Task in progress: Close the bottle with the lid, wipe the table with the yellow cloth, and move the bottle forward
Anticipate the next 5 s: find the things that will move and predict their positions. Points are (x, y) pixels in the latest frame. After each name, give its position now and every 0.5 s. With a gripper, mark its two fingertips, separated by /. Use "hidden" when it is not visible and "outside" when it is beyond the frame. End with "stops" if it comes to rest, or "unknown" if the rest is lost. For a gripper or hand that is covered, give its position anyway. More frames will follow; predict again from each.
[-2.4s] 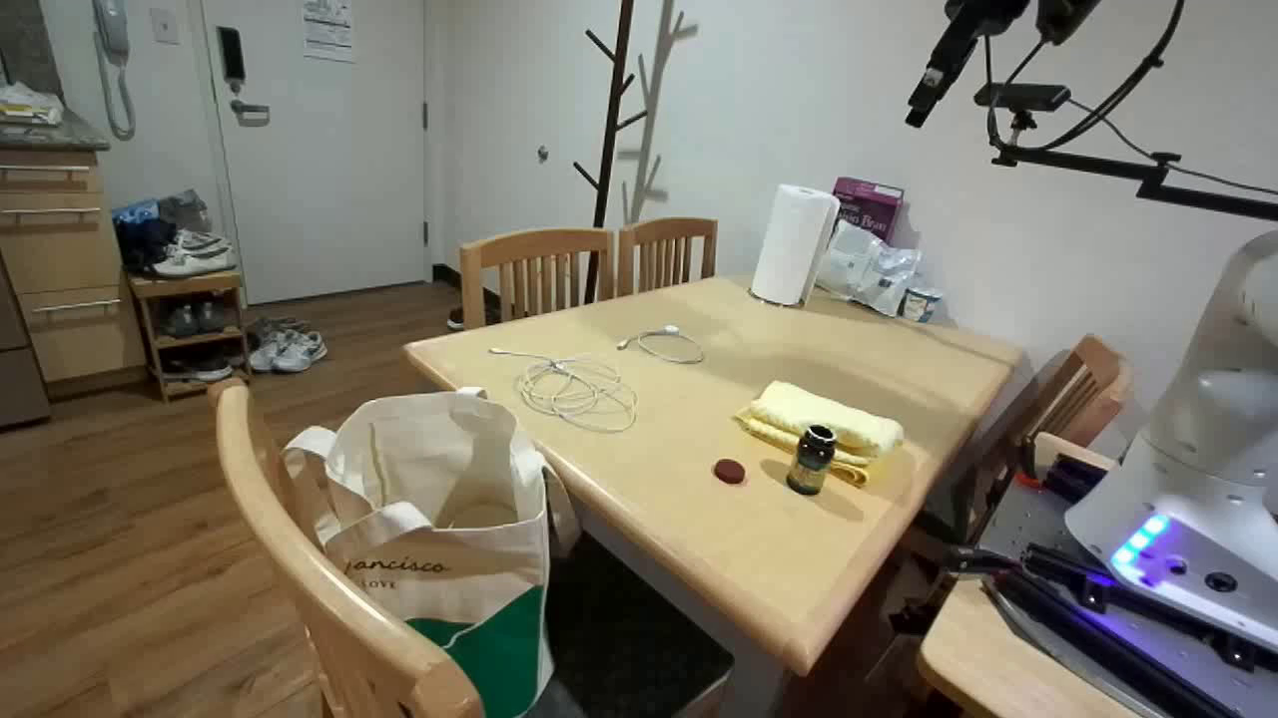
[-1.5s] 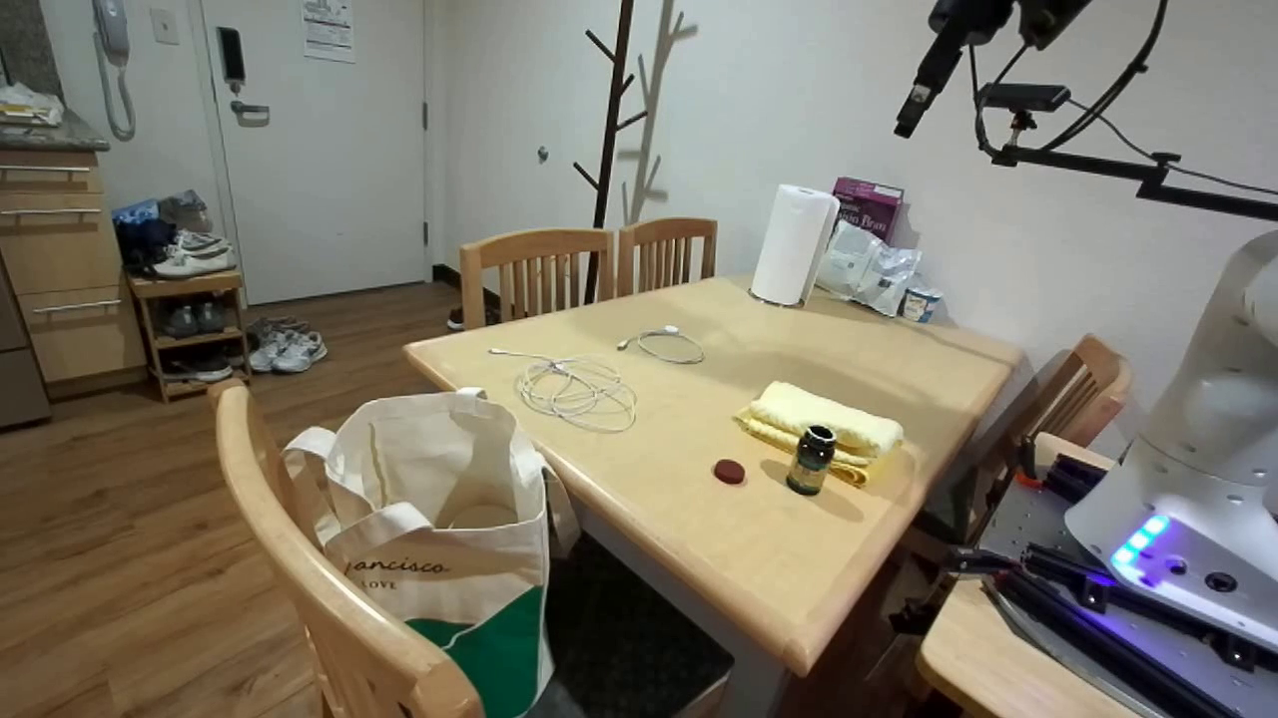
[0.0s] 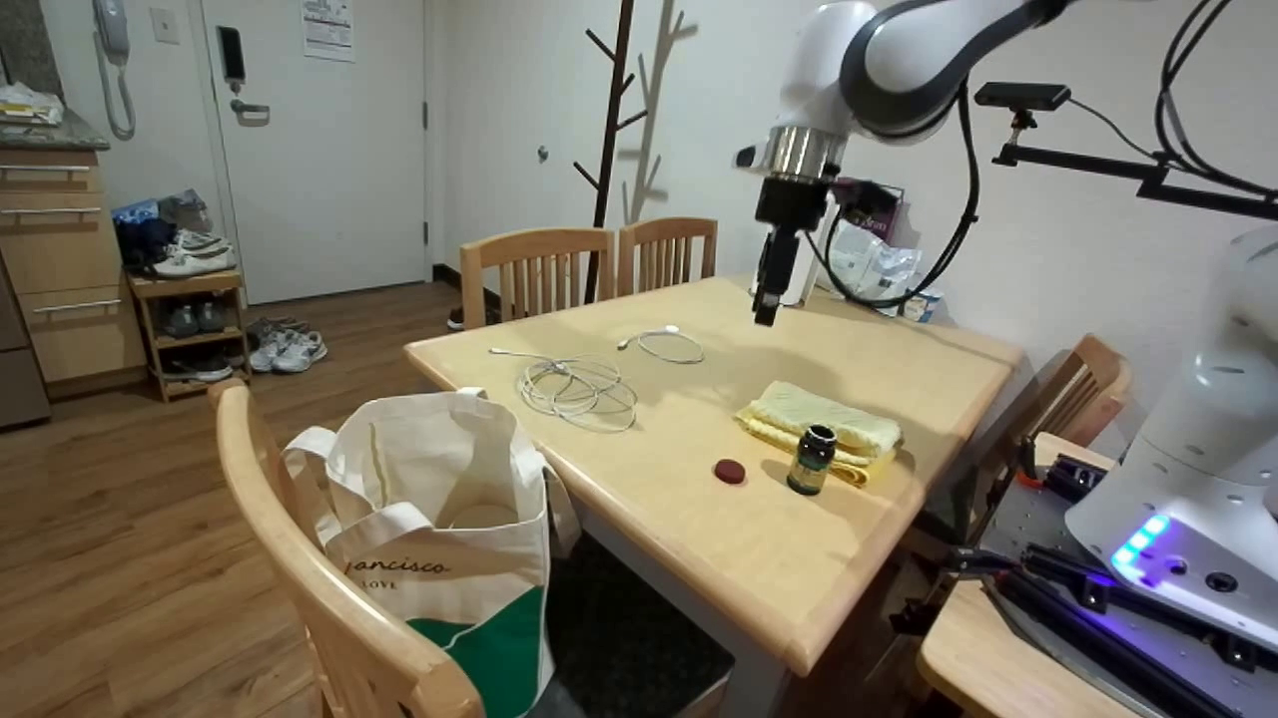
dark red bottle lid: (729, 471) (729, 471) (729, 471) (729, 471) (729, 471) (732, 469) (749, 444) (779, 398) (810, 386) (830, 408) (836, 422)
gripper: (761, 312)/(764, 323) (741, 380)/(745, 405) (736, 401)/(742, 430) (730, 450)/(738, 484) (729, 464)/(735, 493) (726, 466)/(730, 483) (755, 443)/(757, 458) (792, 390)/(792, 404) (809, 380)/(807, 392) (831, 404)/(825, 415) (845, 422)/(836, 434)

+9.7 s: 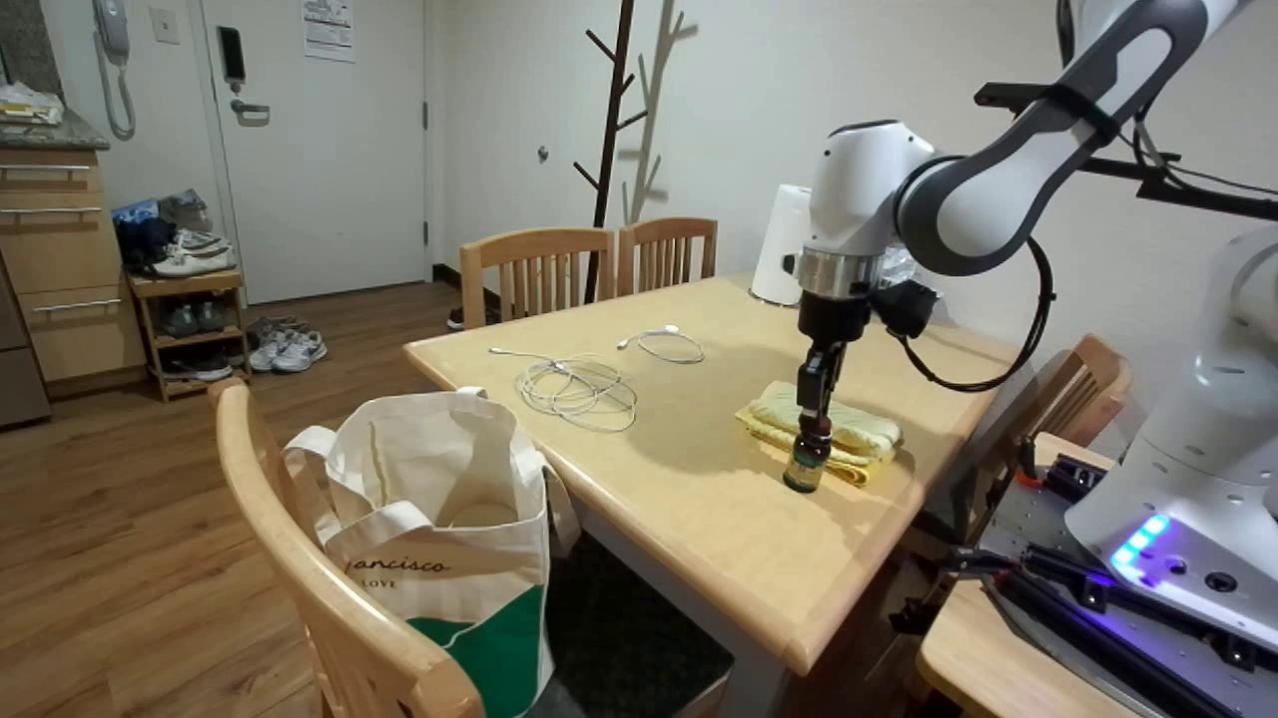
gripper: (818, 417)/(809, 430) (819, 418)/(811, 431) (824, 421)/(815, 434) (824, 421)/(815, 434) (824, 421)/(815, 434) (827, 415)/(813, 436) (829, 397)/(811, 419) (844, 370)/(833, 380) (853, 385)/(841, 398) (846, 390)/(828, 409) (855, 421)/(831, 441)

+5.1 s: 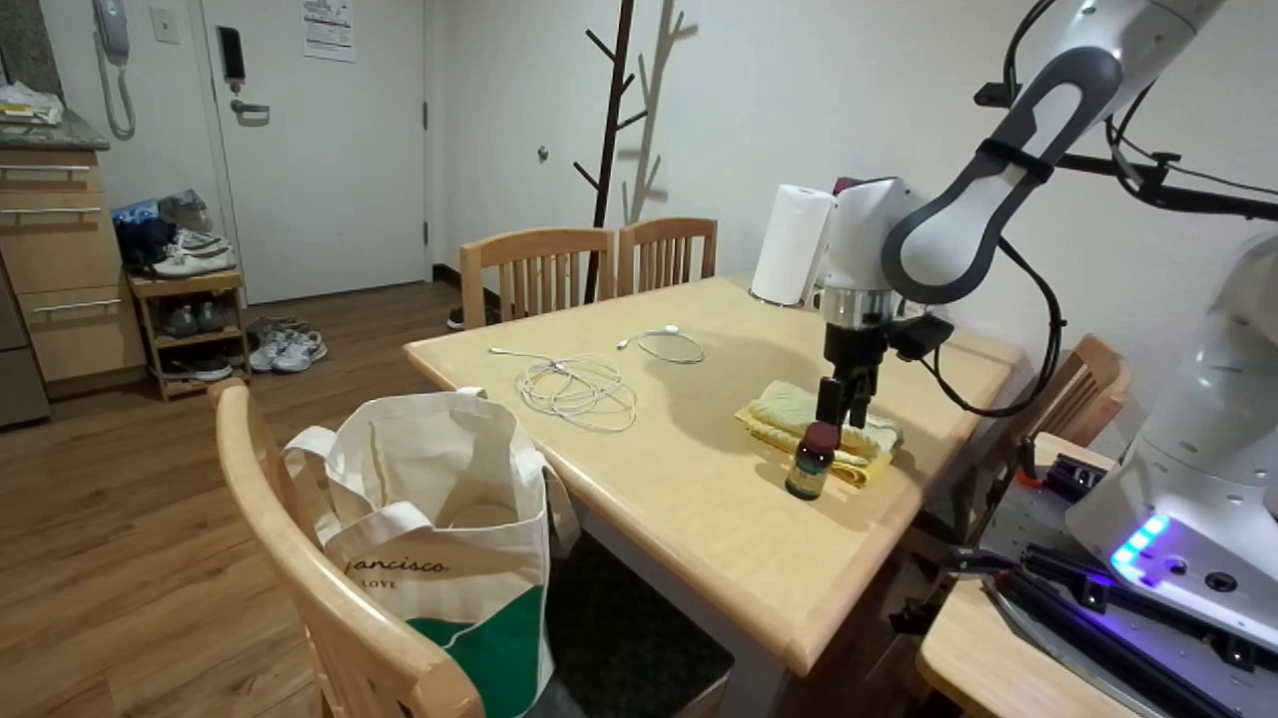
dark red bottle lid: (823, 435) (797, 532) (788, 544) stops
yellow cloth: (821, 429) (821, 431) (814, 431) (813, 431) (822, 428) (853, 426) (893, 425) (829, 415) (822, 414) (818, 413) (845, 420)
gripper: (856, 427)/(832, 447) (849, 445)/(835, 457) (829, 444)/(827, 446) (823, 444)/(821, 446) (830, 448)/(828, 450) (880, 443)/(878, 444) (905, 439)/(902, 440) (826, 426)/(823, 426) (769, 411)/(767, 412) (775, 416)/(772, 417) (825, 420)/(822, 421)

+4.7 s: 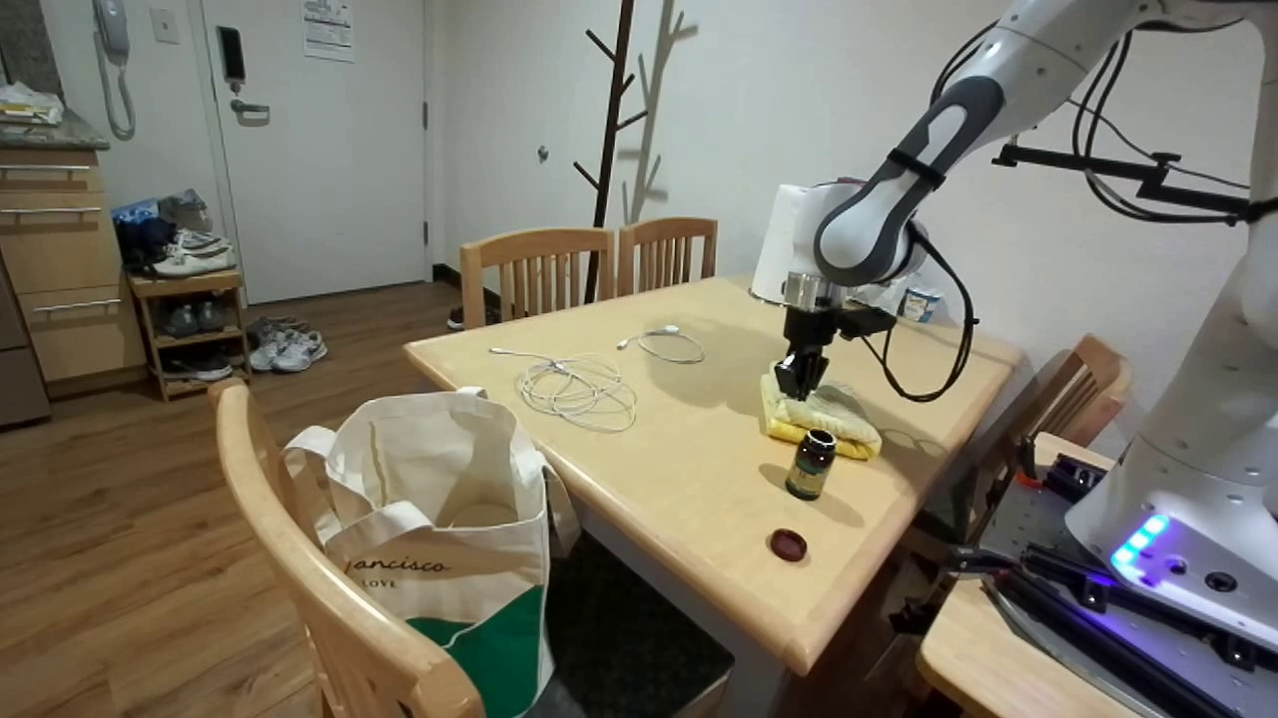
yellow cloth: (817, 413) (867, 425) (865, 424) (828, 405) (825, 399) (827, 398) (849, 414) (871, 429) (875, 437) (865, 437) (865, 436)
gripper: (795, 416)/(792, 417) (845, 424)/(843, 425) (839, 423)/(836, 423) (810, 378)/(807, 378) (807, 371)/(804, 371) (806, 391)/(803, 391) (845, 414)/(841, 414) (864, 427)/(861, 428) (859, 426)/(843, 431) (843, 379)/(826, 393) (827, 327)/(828, 346)

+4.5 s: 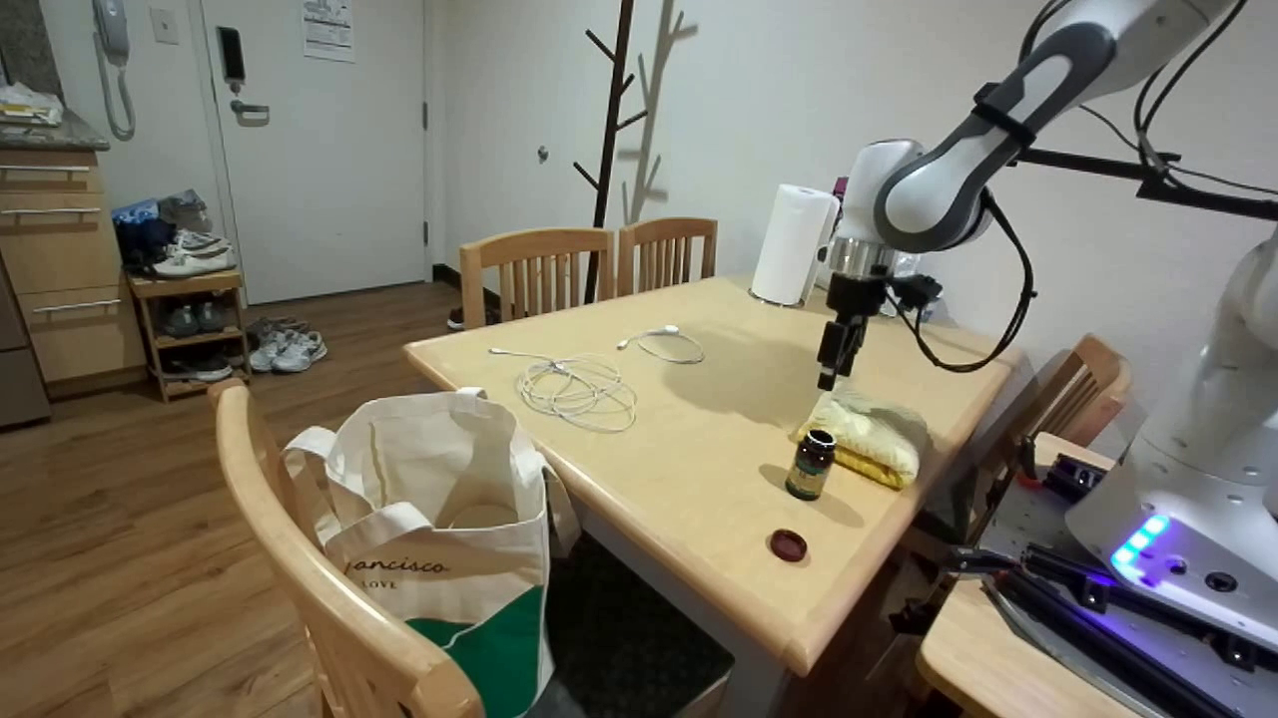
gripper: (842, 375)/(826, 388) (825, 325)/(828, 345) (777, 316)/(801, 346) (729, 355)/(769, 385) (724, 400)/(768, 427) (742, 417)/(793, 442) (761, 420)/(810, 443) (806, 425)/(853, 446) (788, 421)/(824, 446) (792, 420)/(824, 443) (809, 435)/(837, 460)

